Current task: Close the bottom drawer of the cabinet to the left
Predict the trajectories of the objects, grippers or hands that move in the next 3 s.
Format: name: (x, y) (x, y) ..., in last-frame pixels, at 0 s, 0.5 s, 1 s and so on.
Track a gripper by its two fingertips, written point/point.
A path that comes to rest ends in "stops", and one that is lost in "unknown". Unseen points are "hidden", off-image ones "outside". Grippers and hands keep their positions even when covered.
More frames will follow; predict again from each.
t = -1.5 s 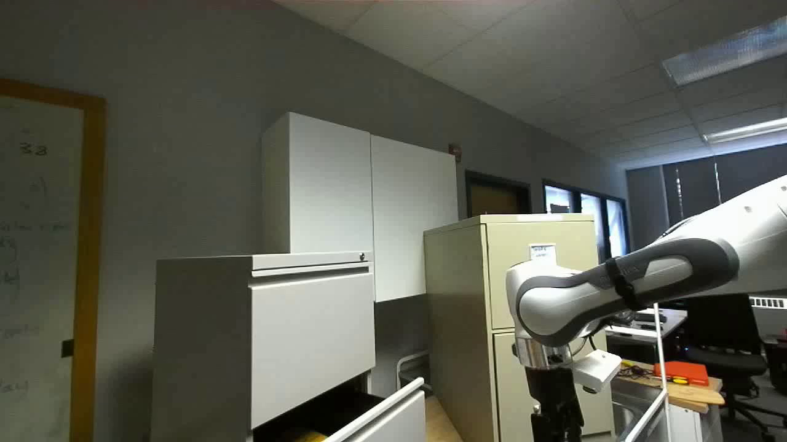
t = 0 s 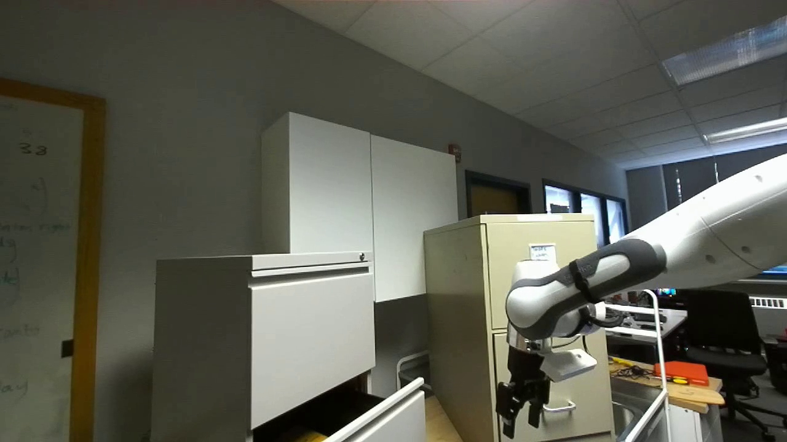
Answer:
light gray cabinet drawer: (369, 420) (369, 420) (368, 420) (364, 420) (359, 419) (352, 418) (347, 417)
gripper: (534, 424)/(510, 435) (465, 407)/(456, 408) (424, 405)/(424, 405) (411, 395)/(411, 395) (399, 393)/(399, 393) (386, 389)/(386, 389) (375, 386)/(375, 386)

